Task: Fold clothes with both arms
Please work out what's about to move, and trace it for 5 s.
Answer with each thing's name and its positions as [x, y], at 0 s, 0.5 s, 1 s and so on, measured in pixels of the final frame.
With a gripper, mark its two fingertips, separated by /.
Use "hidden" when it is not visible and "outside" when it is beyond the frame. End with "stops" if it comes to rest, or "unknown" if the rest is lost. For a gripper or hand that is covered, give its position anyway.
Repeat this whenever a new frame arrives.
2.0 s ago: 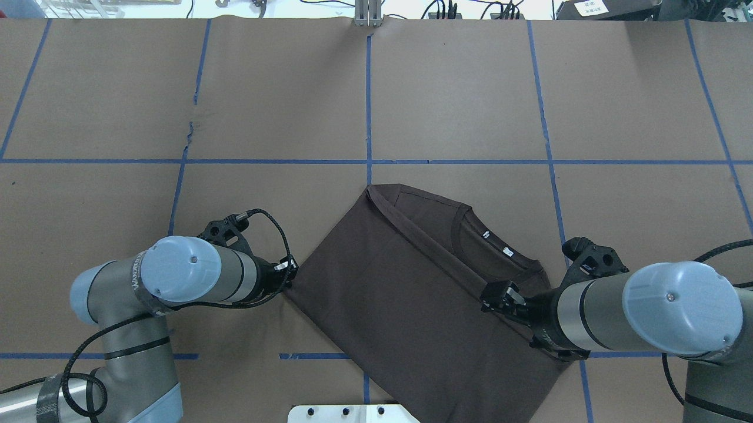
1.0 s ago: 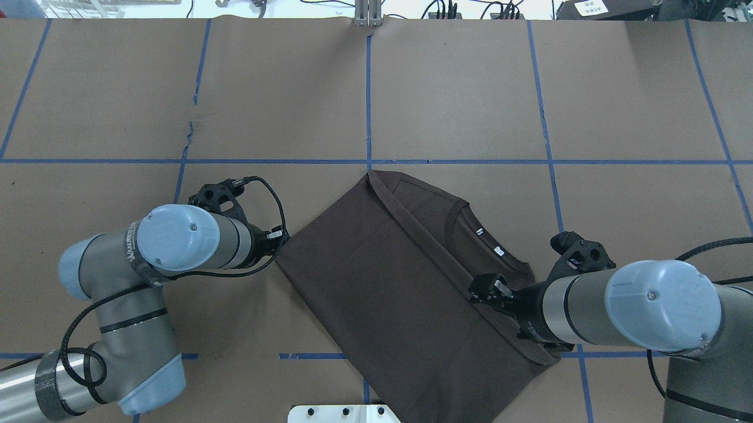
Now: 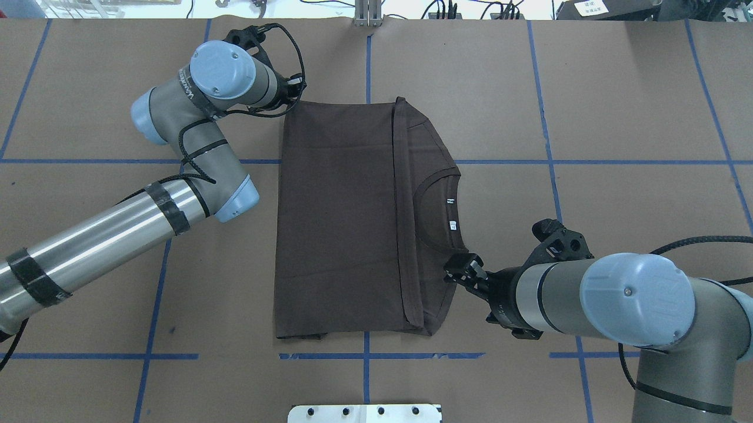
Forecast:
robot's left gripper: [289, 100]/[290, 100] [286, 98]/[304, 89] [287, 105]/[304, 95] [292, 121]/[309, 111] [286, 131]/[303, 121] [285, 131]/[302, 121] [285, 131]/[302, 121] [285, 131]/[303, 120] [284, 130]/[301, 120] [273, 137]/[290, 127] [272, 138]/[289, 128]
robot's right gripper: [449, 278]/[488, 314] [430, 258]/[466, 296] [401, 237]/[439, 270] [383, 235]/[418, 267] [383, 279]/[427, 293] [395, 309]/[438, 310] [408, 314]/[450, 312] [456, 316]/[498, 311] [436, 307]/[478, 300] [403, 301]/[445, 294] [402, 307]/[442, 300]

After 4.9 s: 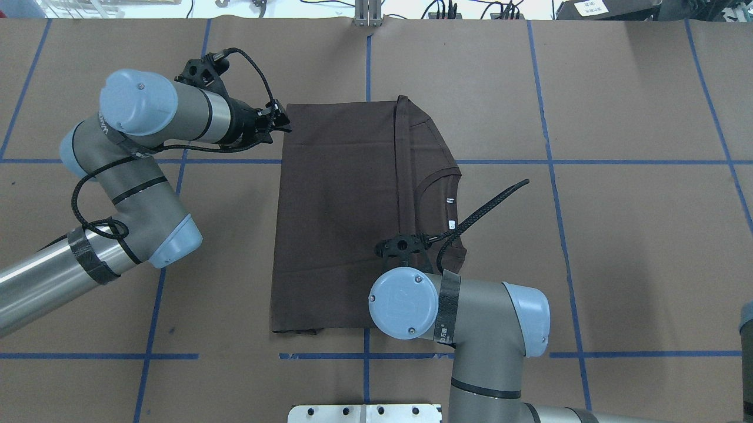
robot's left gripper: [271, 138]/[289, 128] [272, 138]/[289, 127] [272, 137]/[289, 127] [272, 135]/[289, 124] [264, 134]/[282, 123] [258, 129]/[275, 117] stops
robot's right gripper: [401, 306]/[441, 299] [410, 309]/[450, 302] [451, 313]/[491, 302] [459, 304]/[500, 292] [429, 281]/[470, 275] [405, 284]/[436, 299] [410, 289]/[436, 306] [414, 293]/[440, 311] [415, 297]/[440, 315] [416, 301]/[439, 317] [421, 307]/[437, 318]

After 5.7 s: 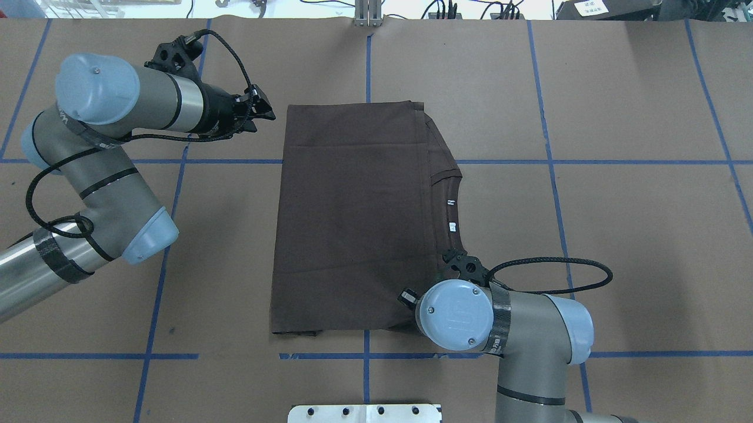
dark brown T-shirt: [364, 219] [364, 220] [365, 221] [365, 222] [365, 222] [365, 222] [366, 223] [369, 227] [367, 232] [365, 235] [368, 210]
robot's left gripper: [255, 126]/[273, 115] [254, 127]/[272, 115] [244, 151]/[261, 136] [255, 252]/[273, 234] [268, 316]/[287, 299] [270, 328]/[287, 313] [274, 334]/[287, 323] [291, 329]/[291, 328] [298, 345]/[299, 344] [290, 308]/[290, 307] [290, 231]/[291, 231]
robot's right gripper: [428, 315]/[429, 316] [425, 314]/[427, 315] [429, 315]/[430, 316] [430, 316]/[431, 317] [430, 316]/[432, 317] [430, 316]/[432, 317] [431, 317]/[432, 318] [434, 317]/[435, 318] [451, 323]/[452, 324] [440, 264]/[441, 266] [425, 200]/[426, 201]

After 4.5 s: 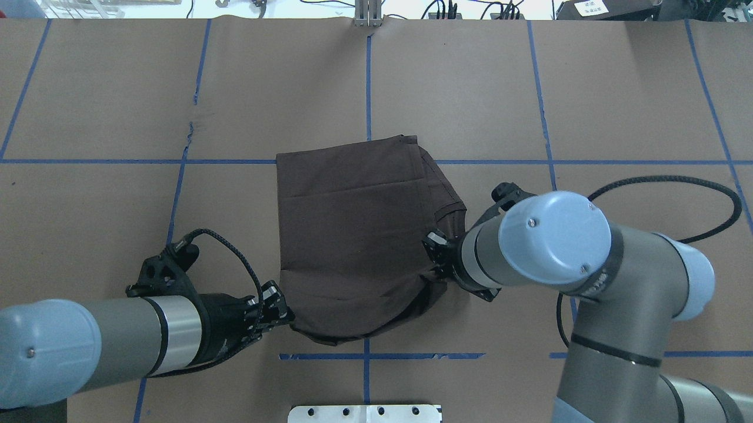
dark brown T-shirt: [365, 237] [368, 210] [365, 204] stops
robot's left gripper: [291, 313]/[291, 313] [290, 237]/[291, 236] [282, 167]/[283, 166] [240, 119]/[262, 104] [209, 106]/[231, 94] [92, 103]/[117, 102] outside outside outside outside outside
robot's right gripper: [442, 271]/[443, 272] [426, 203]/[427, 205] [406, 155]/[408, 157] [411, 94]/[435, 113] [462, 84]/[499, 105] [606, 88]/[648, 90] [719, 93]/outside outside outside outside outside

